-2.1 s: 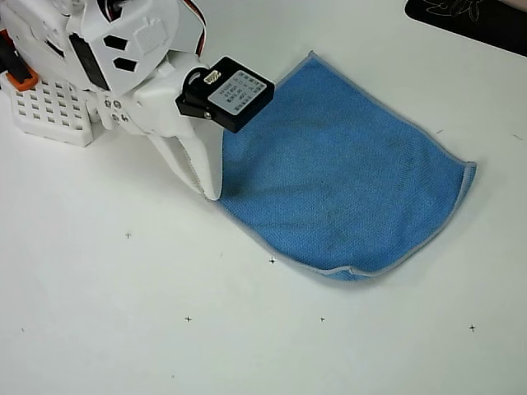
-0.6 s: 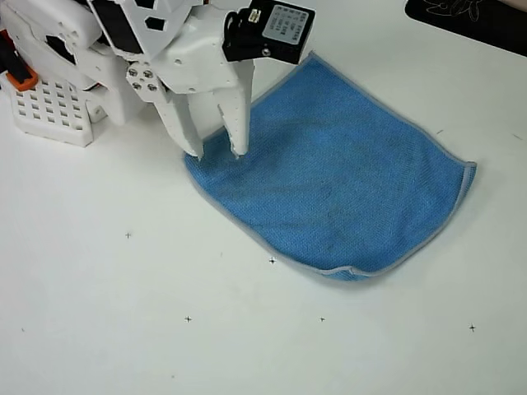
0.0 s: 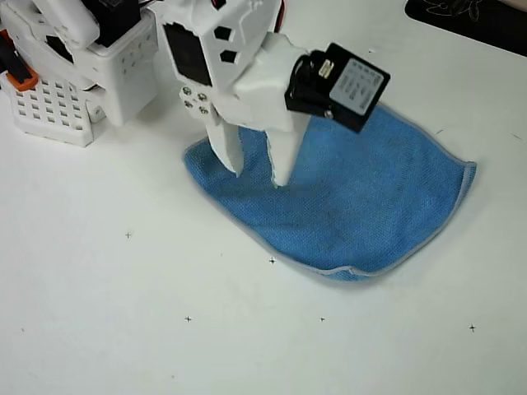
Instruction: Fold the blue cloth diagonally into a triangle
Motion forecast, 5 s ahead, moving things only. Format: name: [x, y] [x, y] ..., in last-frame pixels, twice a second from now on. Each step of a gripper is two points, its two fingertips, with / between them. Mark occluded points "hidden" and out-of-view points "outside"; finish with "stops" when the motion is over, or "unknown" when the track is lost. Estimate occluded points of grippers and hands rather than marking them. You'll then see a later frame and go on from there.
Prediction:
gripper: [280, 188]/[243, 174] [270, 234]/[239, 206] [266, 258]/[237, 224] [263, 246]/[245, 206] [284, 267]/[266, 227] [302, 284]/[283, 242] [336, 297]/[315, 257] [358, 296]/[335, 258] [362, 295]/[352, 278] [371, 289]/[371, 289] [347, 270]/[347, 270]

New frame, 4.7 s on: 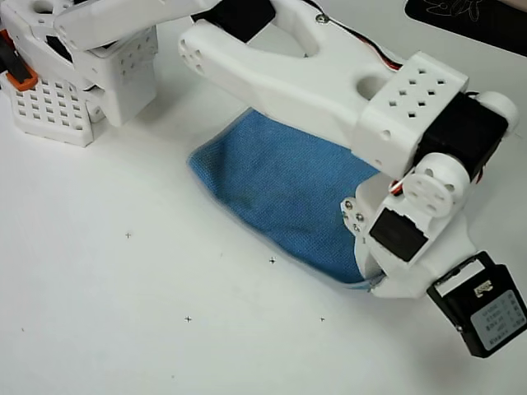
blue cloth: [333, 176] [331, 175] [330, 175] [331, 174] [332, 172] [333, 170] [331, 166] [329, 160] [327, 152] [328, 142] [326, 137]
gripper: [373, 287]/[373, 287] [342, 267]/[342, 267] [342, 268]/[342, 268] [350, 259]/[350, 259] [357, 249]/[357, 249] [374, 241]/[374, 241] [343, 214]/[343, 213] [320, 180]/[320, 180] [317, 136]/[317, 136] [332, 92]/[332, 92] [313, 87]/[313, 87]

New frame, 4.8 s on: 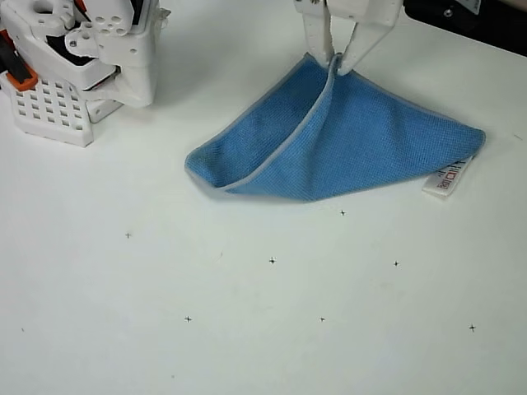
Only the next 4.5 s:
gripper: [332, 74]/[332, 74] [303, 89]/[303, 89] [306, 102]/[306, 102] [313, 102]/[283, 91] [344, 84]/[288, 69] [217, 94]/[166, 61] [193, 109]/[145, 79] [254, 156]/[214, 147] [278, 183]/[235, 191] [275, 203]/[230, 211]

